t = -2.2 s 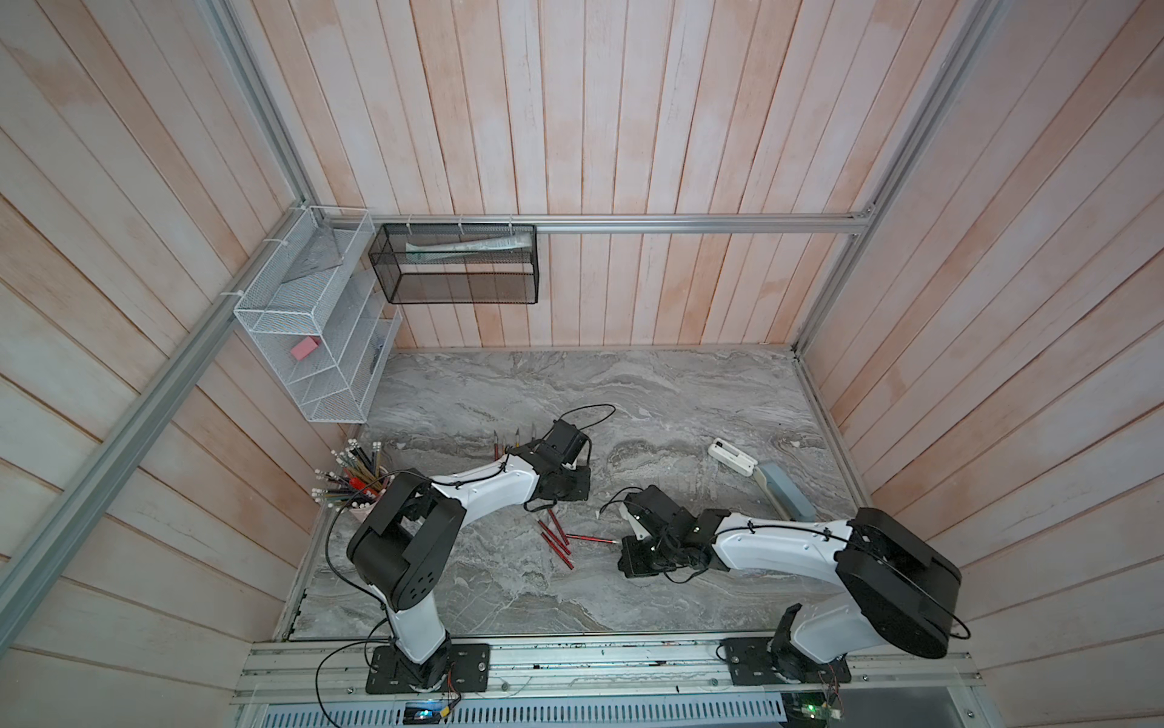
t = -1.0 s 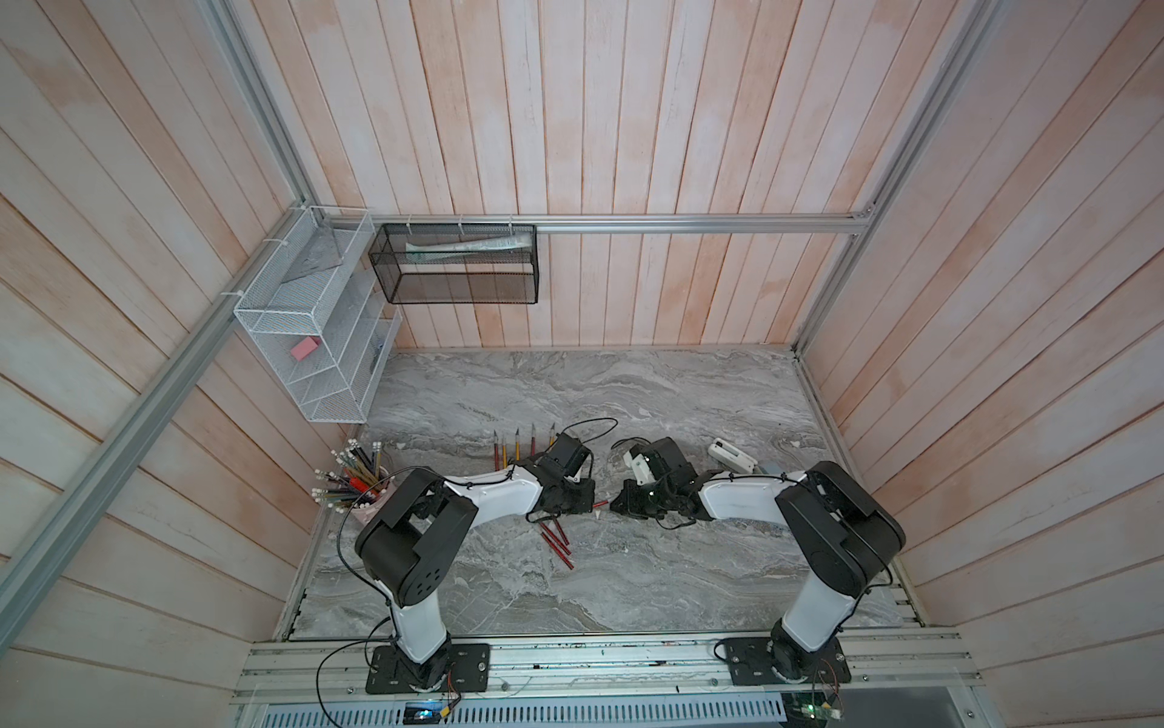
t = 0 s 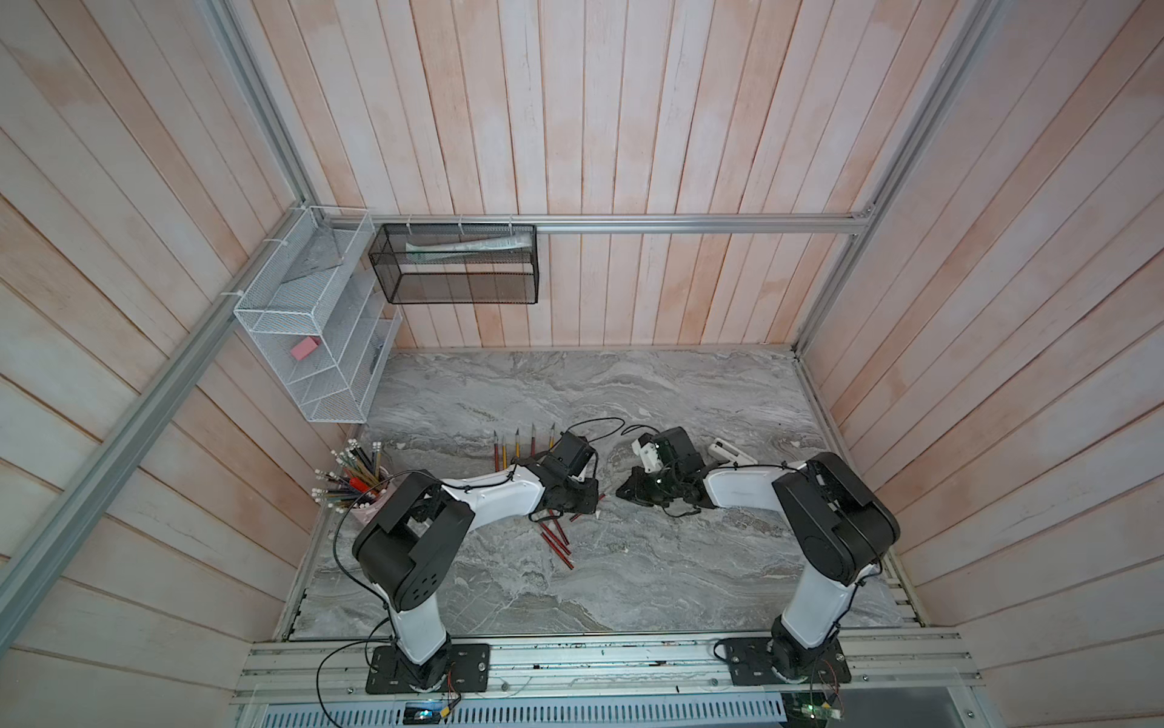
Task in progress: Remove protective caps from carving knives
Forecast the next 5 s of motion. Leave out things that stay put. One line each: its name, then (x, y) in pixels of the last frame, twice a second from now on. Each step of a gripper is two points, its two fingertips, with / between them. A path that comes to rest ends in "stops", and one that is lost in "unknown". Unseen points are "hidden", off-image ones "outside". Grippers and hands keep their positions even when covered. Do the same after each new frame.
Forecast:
robot's right gripper: (617, 494)/(618, 494) (618, 494)/(619, 494) (620, 492)/(620, 492) (615, 481)/(622, 484) (608, 471)/(616, 475) (606, 474)/(610, 476) (602, 471)/(608, 475) (601, 469)/(603, 471) (608, 456)/(609, 457) (624, 436)/(625, 437) (674, 459)/(677, 460)

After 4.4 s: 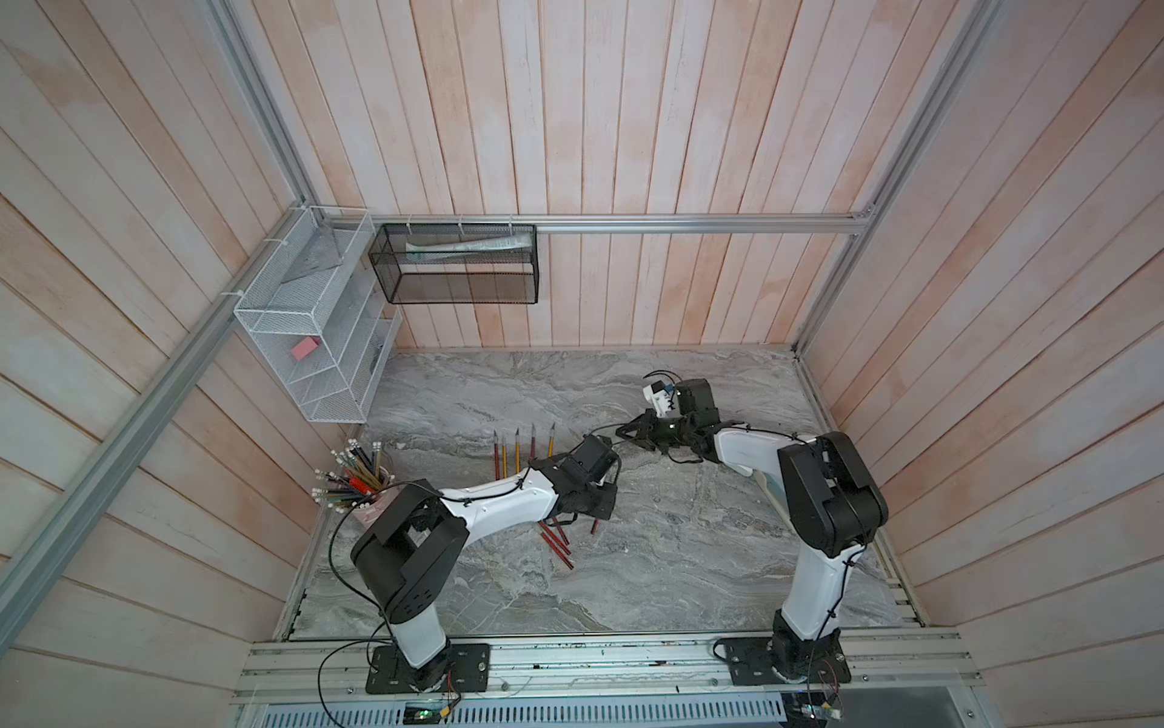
red carving knife: (600, 510) (588, 491) (581, 475) (580, 467) (577, 460) (572, 454) stops
robot's left gripper: (603, 501)/(605, 501) (587, 492)/(589, 492) (584, 465)/(586, 465) (581, 461)/(583, 461) (577, 451)/(579, 452) (570, 444)/(572, 444) (567, 441)/(573, 442) (564, 440)/(572, 441) (555, 437)/(564, 437) (540, 505)/(552, 505) (551, 511)/(564, 510)
robot's right gripper: (617, 433)/(618, 434) (667, 454)/(669, 455) (683, 493)/(686, 494) (680, 503)/(684, 504) (677, 499)/(686, 501) (679, 490)/(689, 491) (679, 490)/(689, 491) (679, 490)/(689, 491) (665, 491)/(673, 492) (650, 491)/(658, 491) (649, 493)/(657, 492)

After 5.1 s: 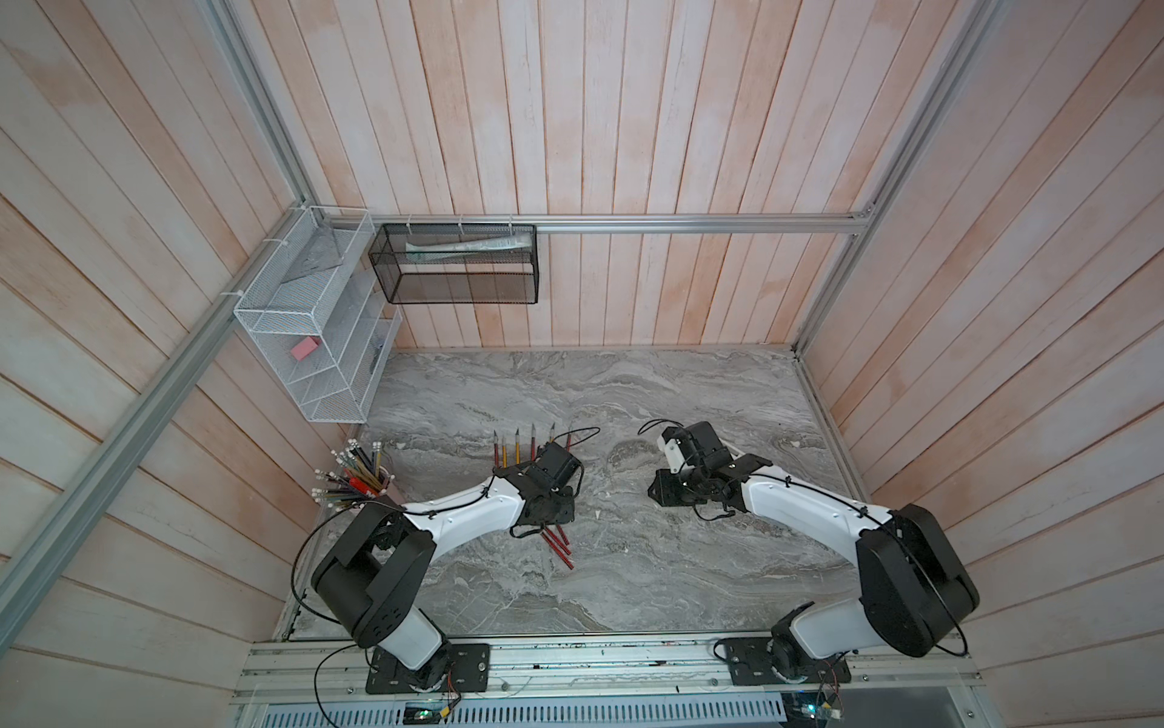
red carving knife: (557, 524) (557, 524) (557, 524) (558, 521) (572, 516) (563, 475) (541, 432) (520, 419) stops
red carving knife: (557, 550) (557, 550) (557, 550) (546, 555) (531, 567) (515, 583) hidden (495, 606) stops
robot's left gripper: (552, 511)/(564, 510) (551, 513)/(563, 512) (549, 516)/(561, 515) (557, 513)/(560, 512) (572, 508)/(575, 508) (567, 475)/(569, 474) (537, 409)/(539, 408) (511, 409)/(513, 409) (509, 413)/(511, 412) (515, 417)/(517, 416) (517, 420)/(519, 419)
robot's right gripper: (649, 493)/(657, 492) (648, 493)/(656, 493) (648, 494)/(656, 493) (648, 493)/(656, 493) (651, 490)/(658, 490) (587, 569)/(587, 568) (518, 607)/(518, 606) (487, 619)/(487, 619) (487, 612)/(487, 612) (523, 586)/(523, 585) (524, 623)/(525, 622)

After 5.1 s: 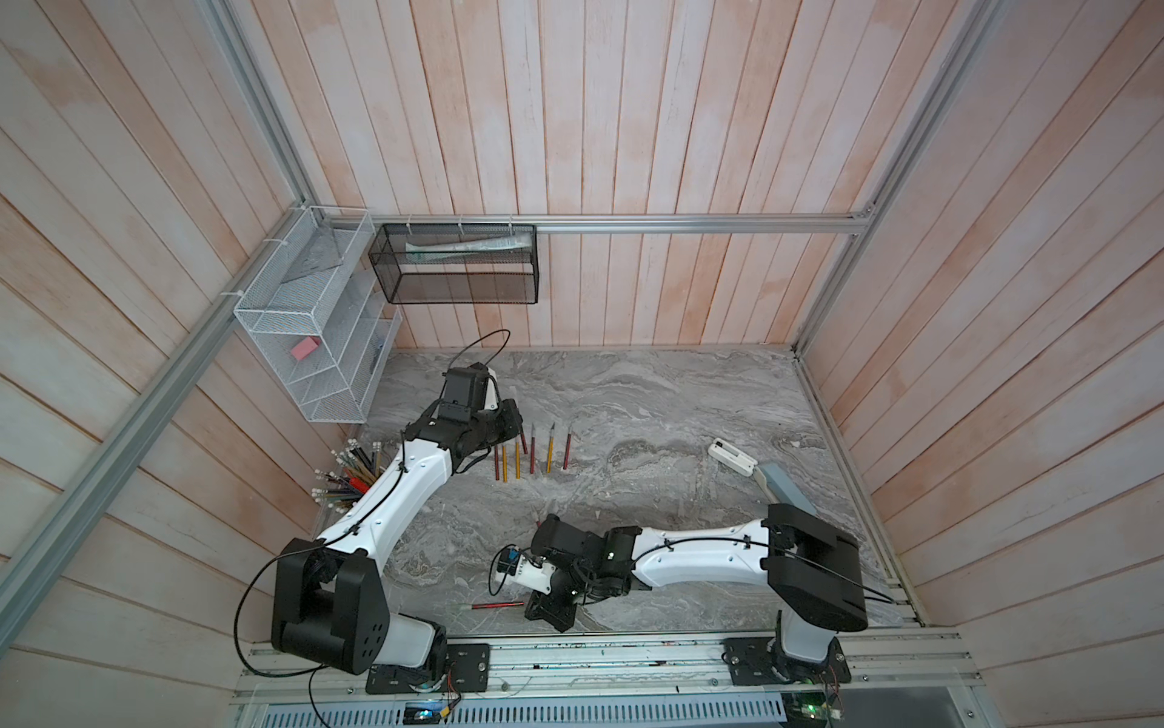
red carving knife: (520, 426) (569, 433) (604, 453) (609, 458) (613, 458) (613, 457) (608, 462) (596, 452) stops
robot's left gripper: (519, 421)/(521, 420) (569, 433)/(571, 432) (604, 448)/(605, 449) (611, 452)/(613, 453) (614, 454)/(616, 454) (618, 449)/(620, 449) (613, 466)/(615, 466) (597, 445)/(599, 445) (596, 441)/(598, 441) (595, 445)/(597, 445) (592, 450)/(594, 450)
robot's right gripper: (528, 617)/(528, 616) (615, 490)/(615, 489) (630, 434)/(637, 433) (617, 422)/(622, 422) (617, 417)/(618, 417) (624, 405)/(625, 405) (652, 382)/(653, 382) (669, 450)/(671, 450) (667, 501)/(670, 501) stops

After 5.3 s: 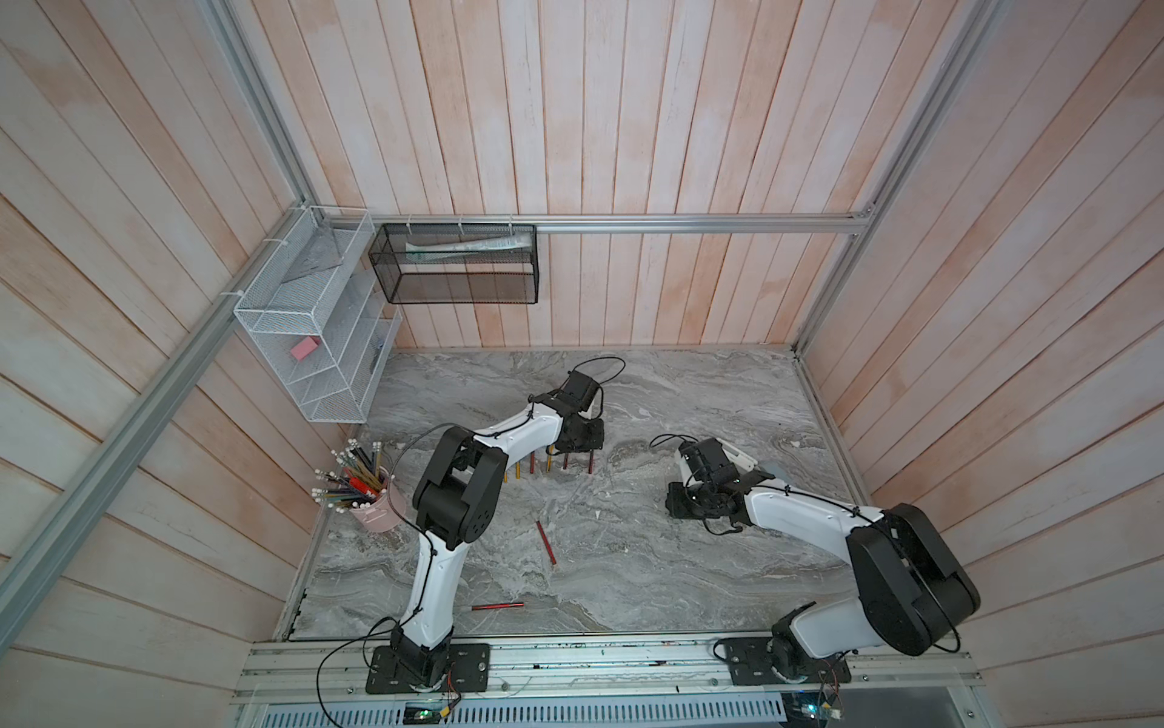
red carving knife: (546, 541) (546, 541) (546, 541) (546, 541) (546, 541) (546, 541) (546, 541) (551, 539) (560, 539) (574, 524) (586, 510)
robot's left gripper: (593, 444)/(594, 444) (591, 443)/(594, 443) (587, 442)/(595, 442) (584, 434)/(596, 434) (561, 466)/(575, 465) (546, 534)/(568, 531) (539, 537)/(558, 534) (544, 532)/(553, 529) (558, 527)/(560, 527) (579, 508)/(581, 508) (587, 499)/(589, 500)
robot's right gripper: (666, 504)/(675, 504) (667, 497)/(679, 498) (666, 495)/(680, 496) (667, 495)/(681, 496) (656, 495)/(669, 495) (646, 492)/(658, 491) (645, 495)/(657, 494) (645, 496)/(657, 494) (639, 492)/(650, 492) (612, 475)/(622, 476) (588, 474)/(597, 475)

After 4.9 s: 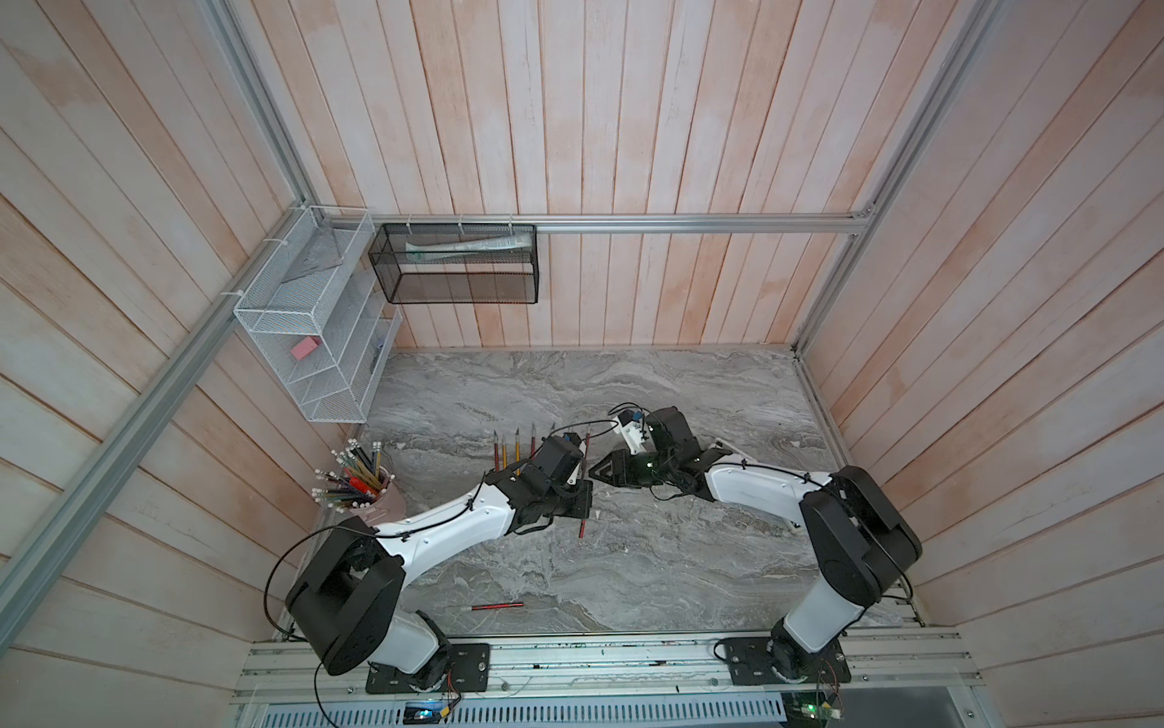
red carving knife: (586, 510) (586, 509) (587, 510) (590, 506) (596, 478) (603, 466) (604, 458) (603, 452) stops
robot's left gripper: (587, 499)/(589, 499) (588, 498)/(590, 498) (589, 494)/(591, 494) (591, 506)/(593, 506) (599, 465)/(601, 465) (604, 456)/(606, 456) (604, 450)/(606, 450) (604, 444)/(605, 444) (599, 442)/(605, 442) (597, 438)/(606, 438) (541, 401)/(555, 398)
robot's right gripper: (589, 473)/(599, 475) (584, 472)/(587, 472) (587, 466)/(589, 467) (609, 425)/(612, 426) (651, 489)/(655, 489) (657, 508)/(664, 508) (656, 509)/(666, 509) (655, 499)/(666, 499) (656, 492)/(669, 492) (656, 492)/(669, 492) (600, 529)/(611, 517)

